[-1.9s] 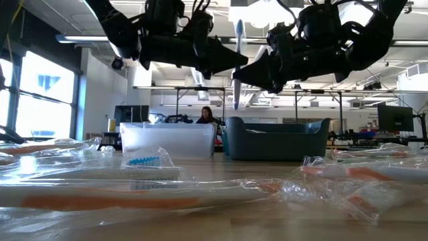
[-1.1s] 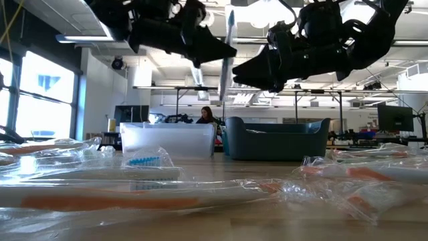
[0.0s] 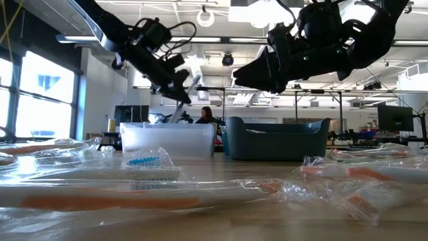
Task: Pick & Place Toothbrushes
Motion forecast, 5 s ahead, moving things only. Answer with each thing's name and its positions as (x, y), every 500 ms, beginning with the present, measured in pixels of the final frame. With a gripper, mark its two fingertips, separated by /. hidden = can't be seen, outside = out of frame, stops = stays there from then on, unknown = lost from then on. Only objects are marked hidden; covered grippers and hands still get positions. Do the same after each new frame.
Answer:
wrapped blue and white toothbrush: (184, 102) (179, 116) hidden hidden hidden hidden hidden hidden hidden hidden hidden
robot's left gripper: (189, 102)/(190, 102) (180, 122)/(181, 122) (177, 123)/(182, 124) (184, 121)/(187, 121) (189, 120)/(189, 120) (178, 117)/(178, 117) (159, 90)/(159, 90) (143, 68)/(143, 68) (115, 83)/(115, 83) (87, 83)/(87, 83) (43, 112)/(43, 112)
robot's right gripper: (234, 75)/(235, 82) (234, 76)/(235, 82) (234, 78)/(236, 84) (234, 78)/(236, 84) (234, 78)/(236, 85) (236, 86)/(238, 92) (236, 87)/(238, 92) (236, 86)/(238, 91) (234, 80)/(236, 85) stops

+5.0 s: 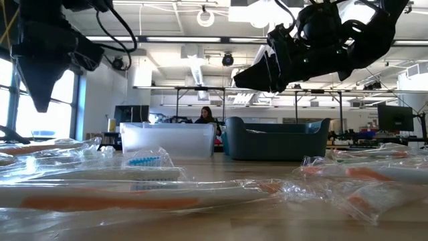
wrapped orange and white toothbrush: (32, 148) (32, 148) (32, 148) (32, 148) (33, 144) (33, 141) (81, 113) (141, 80) (189, 58) (214, 51) (226, 51)
robot's left gripper: (43, 112)/(43, 112) (33, 120)/(35, 119) (38, 127)/(37, 126) (14, 158)/(12, 157) (11, 162)/(9, 161) (10, 159)/(10, 159) (73, 107)/(73, 106) (150, 80)/(150, 80) (202, 52)/(202, 51) (233, 53)/(233, 52) (243, 53)/(243, 52)
robot's right gripper: (234, 79)/(236, 84) (235, 81)/(236, 86) (235, 81)/(236, 86) (235, 81)/(236, 86) (235, 81)/(236, 86) (235, 81)/(236, 86) (235, 81)/(236, 86) (235, 81)/(236, 86) (234, 73)/(234, 79) (234, 71)/(234, 77) (233, 66)/(233, 72)

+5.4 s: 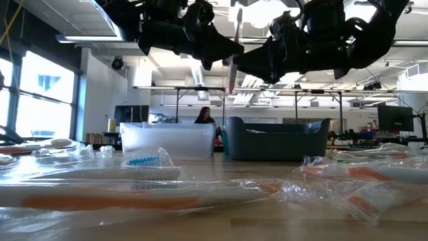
wrapped orange and white toothbrush: (235, 52) (236, 49) (237, 45) (241, 50) (241, 51) (241, 52) (241, 58) (242, 61) (235, 51) (238, 67) (247, 93)
robot's left gripper: (244, 51)/(244, 50) (245, 48)/(244, 47) (246, 46)/(245, 45) (249, 50)/(249, 49) (250, 49)/(250, 49) (249, 55)/(250, 49) (248, 61)/(248, 54) (215, 59)/(213, 52) (174, 55)/(169, 48) (146, 43)/(139, 36) (146, 48)/(139, 41)
robot's right gripper: (233, 60)/(232, 65) (233, 57)/(232, 61) (233, 57)/(232, 61) (233, 58)/(232, 61) (233, 60)/(233, 61) (233, 61)/(233, 62) (233, 66)/(233, 67) (237, 73)/(237, 74) (228, 61)/(229, 61) (233, 75)/(234, 75) (248, 104)/(249, 104)

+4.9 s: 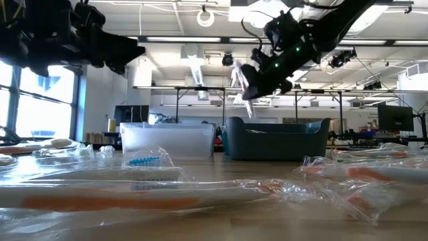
wrapped orange and white toothbrush: (245, 90) (253, 103) hidden hidden hidden hidden hidden hidden hidden hidden hidden
robot's right gripper: (244, 100)/(245, 100) (255, 115)/(256, 115) (259, 135)/(260, 135) (259, 135)/(261, 134) (250, 105)/(252, 104) (241, 92)/(241, 92) (234, 77)/(234, 77) (228, 108)/(228, 108) (225, 114)/(230, 114) (220, 116)/(226, 116) (223, 125)/(227, 123)

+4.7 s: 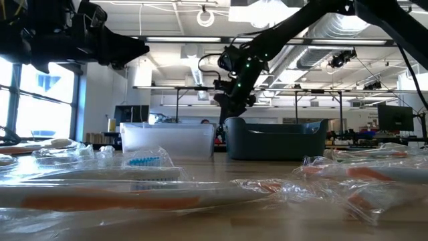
robot's right gripper: (222, 124)/(228, 123) (223, 124)/(226, 123) (223, 123)/(224, 123) (222, 124)/(223, 124) (231, 118)/(231, 118) (234, 120)/(234, 120) (235, 121)/(235, 121) (232, 119)/(232, 117) (232, 110)/(232, 110) (227, 90)/(227, 90) (234, 93)/(234, 93)

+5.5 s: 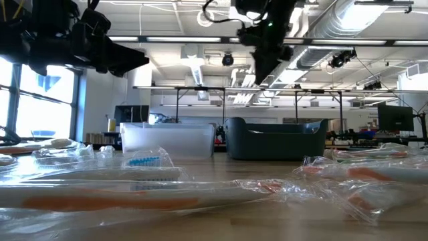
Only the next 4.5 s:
robot's right gripper: (260, 85)/(260, 85) (296, 96)/(296, 96) (314, 120)/(314, 120) (326, 126)/(326, 126) (317, 123)/(317, 123) (345, 129)/(345, 129) (354, 130)/(355, 130) (353, 149)/(360, 148) (359, 160)/(366, 160) (359, 160)/(362, 160)

